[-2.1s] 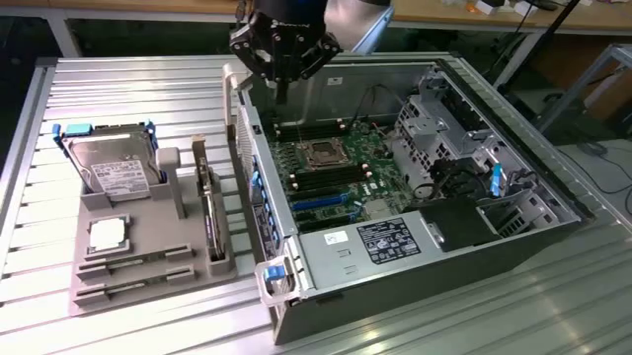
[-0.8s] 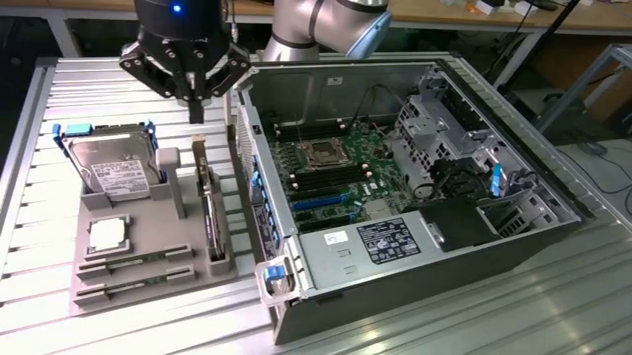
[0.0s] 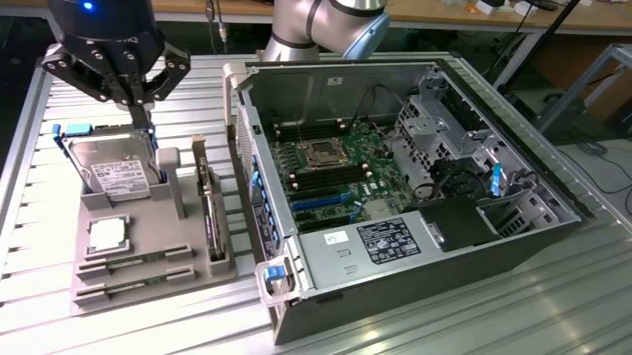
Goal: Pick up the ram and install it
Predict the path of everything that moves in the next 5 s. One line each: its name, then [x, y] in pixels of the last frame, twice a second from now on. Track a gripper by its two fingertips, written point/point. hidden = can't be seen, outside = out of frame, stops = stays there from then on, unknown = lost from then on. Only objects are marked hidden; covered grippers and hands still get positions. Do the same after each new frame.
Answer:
gripper: [145, 124]/[144, 124] [127, 126]/[127, 126] [127, 126]/[127, 126] [127, 126]/[127, 126] [127, 126]/[127, 126] [127, 136]/[127, 136] [128, 157]/[122, 157] [132, 169]/[112, 172] [132, 170]/[111, 175] [132, 174]/[112, 180] [133, 180]/[114, 189]

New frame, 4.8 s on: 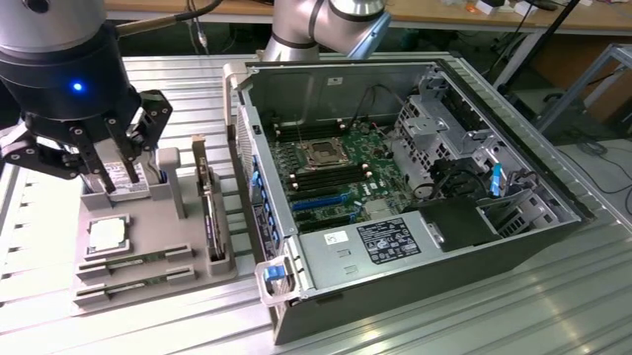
gripper: [132, 177]/[113, 185] [133, 184]/[116, 193] [134, 190]/[118, 201] [134, 197]/[120, 209] [135, 205]/[122, 218] [136, 214]/[125, 228] [136, 220]/[127, 234] [137, 229]/[130, 243] [137, 233]/[132, 248] [137, 238]/[134, 252] [137, 243]/[136, 257]

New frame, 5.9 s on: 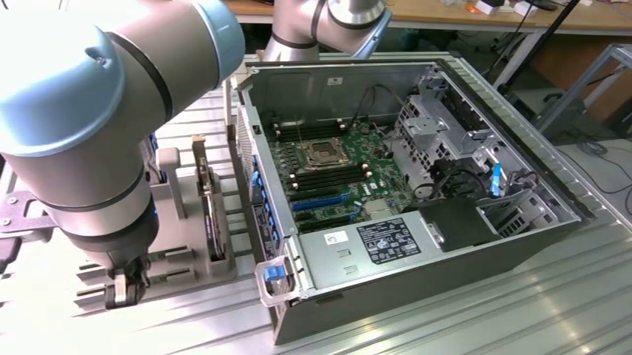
green RAM stick: [134, 284] [134, 284] [134, 284] [134, 284] [134, 284] [134, 284] [134, 284] [131, 277] [126, 265] [119, 253] [111, 240]
gripper: [141, 270]/[140, 285] [143, 273]/[142, 288] [145, 276]/[145, 291] [146, 277]/[146, 291] [146, 277]/[146, 291] [146, 276]/[146, 290] [146, 279]/[146, 287] [143, 276]/[143, 279] [136, 266]/[136, 269] [129, 255]/[129, 258] [124, 237]/[124, 240]

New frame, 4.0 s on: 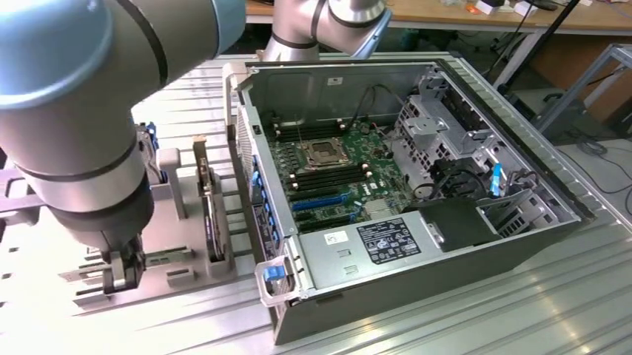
green RAM stick: [126, 265] [119, 253] [111, 240] [125, 224] [153, 207] [181, 190] [209, 173] [235, 162] [260, 157] [286, 151] [312, 145]
gripper: [136, 266]/[136, 269] [129, 255]/[129, 258] [124, 237]/[124, 240] [126, 204]/[126, 207] [154, 191]/[154, 194] [186, 178]/[187, 181] [222, 167]/[222, 170] [248, 161]/[249, 163] [273, 156]/[273, 159] [299, 151]/[300, 154] [322, 146]/[323, 148]

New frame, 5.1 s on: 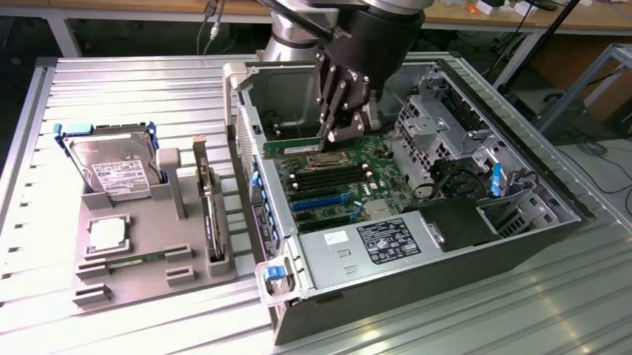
green RAM stick: [317, 144] [330, 134] [342, 126] [350, 119] [354, 113] [354, 113] [354, 114] [352, 120] [350, 126] [349, 135] [348, 139]
gripper: [325, 144]/[326, 147] [337, 133]/[338, 136] [348, 126]/[349, 128] [357, 120]/[358, 122] [359, 112]/[360, 114] [359, 112]/[360, 114] [359, 112]/[360, 114] [356, 119]/[357, 121] [354, 126]/[355, 127] [351, 134]/[352, 136] [351, 140]/[352, 142]

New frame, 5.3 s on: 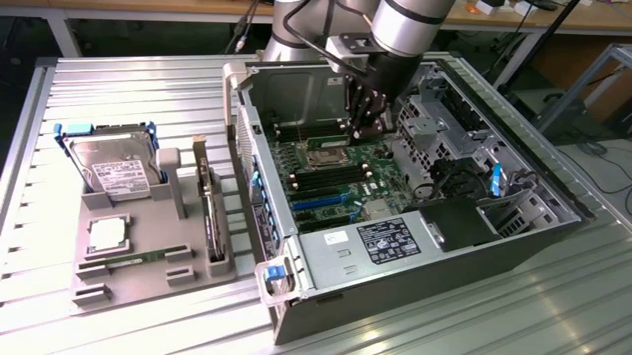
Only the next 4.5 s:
green RAM stick: [348, 142] [346, 145] [345, 150] [343, 154] [340, 159] [337, 165] [335, 169] stops
gripper: [350, 141]/[351, 143] [347, 146]/[348, 147] [345, 151]/[346, 152] [344, 155]/[345, 157] [342, 161]/[343, 163] [340, 166]/[341, 168] [340, 169]/[340, 171] stops

